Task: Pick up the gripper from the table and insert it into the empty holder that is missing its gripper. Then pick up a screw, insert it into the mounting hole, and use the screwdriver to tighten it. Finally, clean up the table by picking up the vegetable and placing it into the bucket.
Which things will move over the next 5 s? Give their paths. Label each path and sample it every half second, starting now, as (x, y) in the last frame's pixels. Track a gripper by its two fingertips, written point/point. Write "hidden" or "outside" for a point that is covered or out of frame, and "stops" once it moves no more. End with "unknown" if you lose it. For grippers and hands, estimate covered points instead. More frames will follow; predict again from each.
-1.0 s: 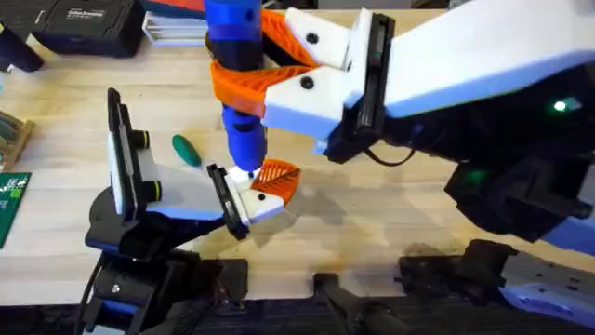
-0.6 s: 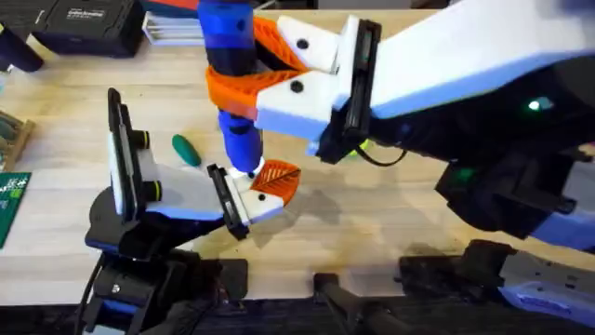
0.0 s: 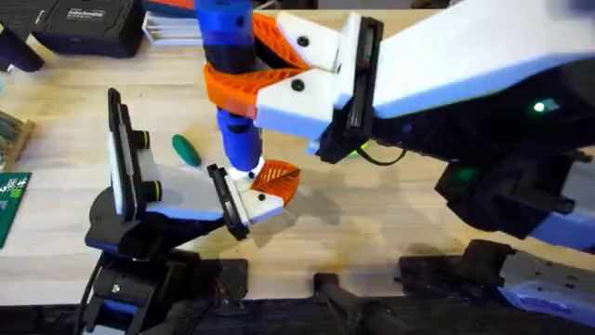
blue electric screwdriver: (232, 84) (233, 87) (235, 89) (235, 91) (235, 91) (235, 93) (243, 89) (289, 57) (383, 83) hidden hidden
left gripper: (299, 168)/(300, 171) (299, 168)/(300, 171) (299, 168)/(300, 171) (299, 168)/(300, 171) (299, 168)/(300, 171) (300, 168)/(301, 171) (302, 171)/(303, 174) (301, 170)/(302, 173) (300, 169)/(301, 172) (300, 169)/(301, 172) (294, 158)/(308, 185)
right gripper: (205, 75)/(207, 42) (205, 79)/(208, 46) (207, 83)/(209, 49) (207, 85)/(209, 52) (207, 86)/(209, 52) (207, 88)/(209, 55) (216, 85)/(219, 52) (266, 47)/(272, 17) (360, 73)/(374, 51) (402, 103)/(419, 77) (394, 104)/(436, 63)

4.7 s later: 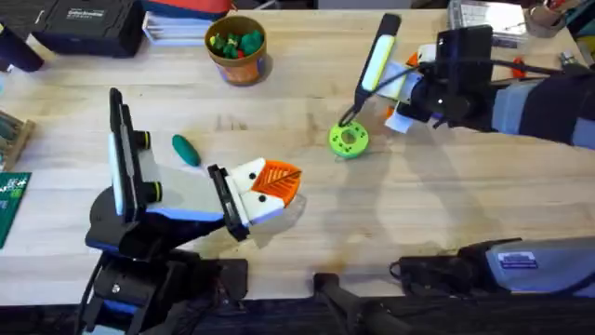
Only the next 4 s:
green toy cucumber: (186, 150) (186, 150) hidden (186, 150) (186, 150) (186, 150) (196, 106) (210, 51) (218, 19)
left gripper: (300, 169)/(301, 172) (289, 151)/(312, 193) (251, 124)/(293, 156) (240, 119)/(191, 139) (222, 128)/(155, 153) (207, 138)/(160, 159) (213, 97)/(177, 112) (223, 42)/(197, 52) (229, 9)/(208, 17)
right gripper: (397, 105)/(413, 74) (392, 103)/(452, 56) (398, 101)/(464, 51) (396, 102)/(461, 52) (395, 102)/(460, 52) (395, 102)/(460, 52) (396, 101)/(462, 51) stops

